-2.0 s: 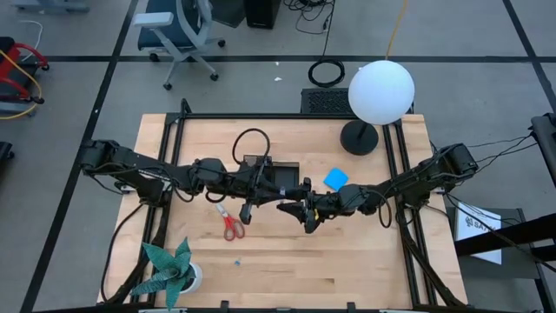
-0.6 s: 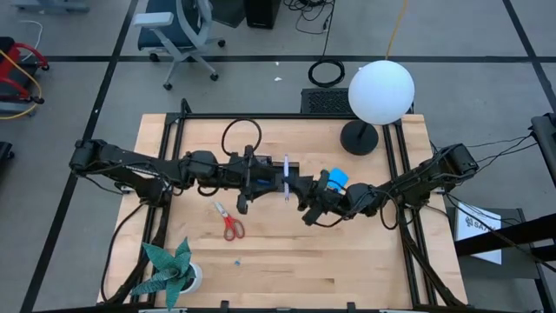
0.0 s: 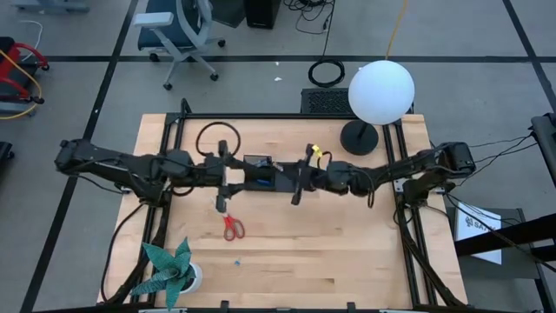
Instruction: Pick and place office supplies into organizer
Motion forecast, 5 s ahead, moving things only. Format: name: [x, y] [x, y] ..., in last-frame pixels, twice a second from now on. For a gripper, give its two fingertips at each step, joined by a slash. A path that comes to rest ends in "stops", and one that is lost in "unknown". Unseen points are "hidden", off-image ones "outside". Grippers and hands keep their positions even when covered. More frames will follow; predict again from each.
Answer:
light purple pen: [277, 166] [272, 166] [264, 162] [262, 162] stops
robot's left gripper: [257, 168]/[257, 183] [249, 167]/[250, 183] [249, 166]/[250, 182] [250, 167]/[250, 182] [250, 167]/[250, 182] [250, 167]/[250, 182] [250, 167]/[250, 183] [249, 172]/[249, 187] [247, 195]/[244, 210] [241, 229]/[236, 240] [232, 234]/[227, 246]
robot's right gripper: [276, 166]/[276, 164] [272, 166]/[272, 164] [266, 158]/[266, 157] [267, 162]/[267, 161] [267, 164]/[267, 163] [264, 164]/[264, 160] [263, 163]/[264, 156] [276, 174]/[275, 166] [283, 179]/[282, 171] stops

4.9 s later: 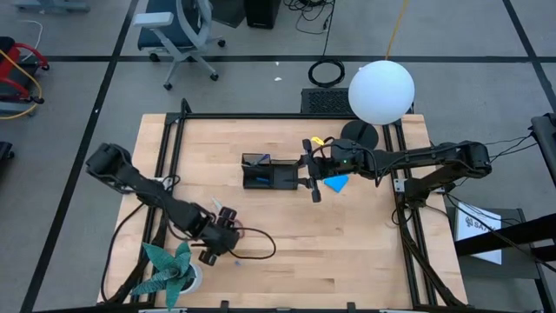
red-handled scissors: [229, 223] [228, 221] [228, 220] [228, 220] [233, 225] [239, 227] [244, 229] [247, 230] [251, 231] [254, 233] [256, 236]
robot's left gripper: [233, 235]/[228, 247] [229, 234]/[224, 246] [227, 239]/[225, 244] [225, 242]/[225, 243] [231, 246]/[230, 246] [232, 255]/[232, 255] [237, 249]/[237, 249] [242, 249]/[241, 249] [245, 251]/[244, 252] stops
robot's right gripper: [284, 179]/[282, 171] [283, 179]/[282, 171] [283, 179]/[282, 171] [283, 179]/[282, 171] [283, 184]/[281, 176] [284, 200]/[282, 191] [290, 227]/[287, 220] [271, 233]/[267, 226] [260, 241]/[253, 229] [257, 243]/[252, 234] [255, 240]/[254, 239]

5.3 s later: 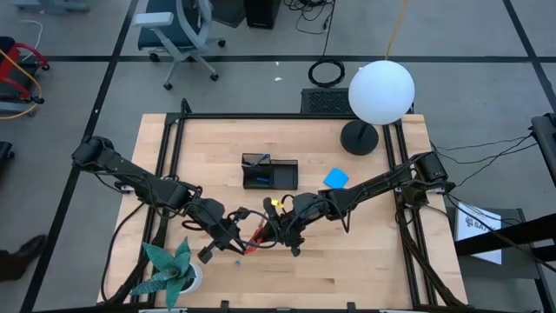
red-handled scissors: [256, 236] [255, 225] [263, 208] [275, 184] [281, 169] [272, 163] [265, 160] [262, 159] [261, 158] stops
robot's left gripper: [246, 251]/[245, 252] [247, 234]/[243, 242] [238, 202]/[236, 212] [235, 175]/[237, 186] [238, 172]/[240, 183] [245, 174]/[246, 184] [248, 177]/[249, 187] stops
robot's right gripper: [255, 239]/[254, 238] [255, 227]/[254, 226] [262, 210]/[262, 208] [282, 183]/[282, 181] [291, 167]/[291, 166] [285, 157]/[286, 155] [271, 156]/[271, 155] [270, 151]/[270, 150] [270, 151]/[270, 150] [270, 151]/[270, 150] [261, 153]/[261, 152]

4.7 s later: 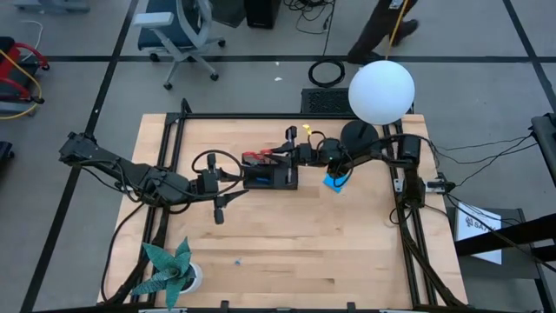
robot's left gripper: [247, 179]/[249, 189] [249, 180]/[250, 190] [249, 180]/[250, 190] [249, 181]/[250, 191] [249, 182]/[250, 192] [249, 182]/[250, 192] [247, 205]/[246, 215] [250, 232]/[247, 242] [247, 248]/[245, 258] [244, 267]/[242, 276] [247, 269]/[248, 278]
robot's right gripper: [266, 152]/[266, 151] [262, 150]/[262, 149] [263, 157]/[263, 156] [258, 156]/[258, 154] [258, 157]/[258, 152] [261, 158]/[261, 152] [271, 162]/[271, 156] stops

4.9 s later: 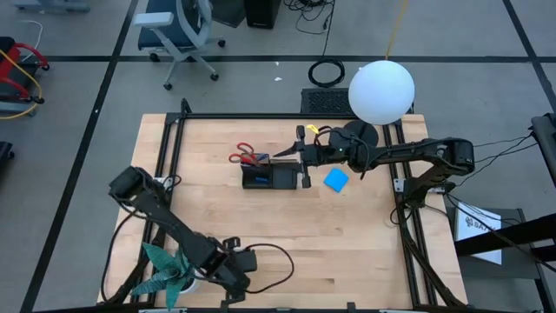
robot's left gripper: [245, 269]/[246, 278] [234, 259]/[238, 267] [240, 262]/[243, 270] [247, 259]/[252, 266] [238, 257]/[243, 264] [229, 260]/[234, 266] [233, 261]/[239, 267] [233, 259]/[239, 266] [235, 261]/[240, 268] stops

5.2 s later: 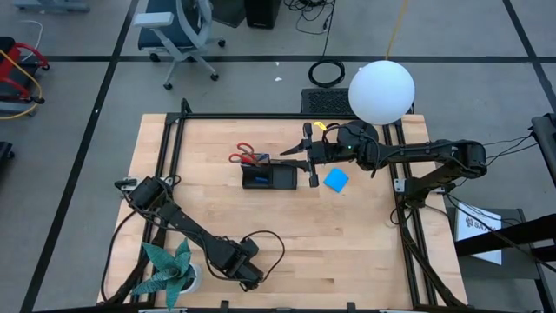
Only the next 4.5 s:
robot's left gripper: [240, 263]/[241, 265] [249, 254]/[250, 256] [255, 233]/[256, 235] [257, 208]/[259, 210] [252, 187]/[254, 189] [253, 183]/[254, 185] [256, 176]/[257, 178] [254, 174]/[259, 180] [269, 175]/[274, 184] [257, 179]/[260, 191]
robot's right gripper: [281, 160]/[280, 154] [281, 162]/[280, 156] [282, 171]/[281, 164] [291, 180]/[289, 173] [293, 192]/[290, 185] [295, 203]/[292, 196] [293, 202]/[291, 196] [294, 206]/[291, 200] [291, 201]/[290, 195] [309, 181]/[311, 176]

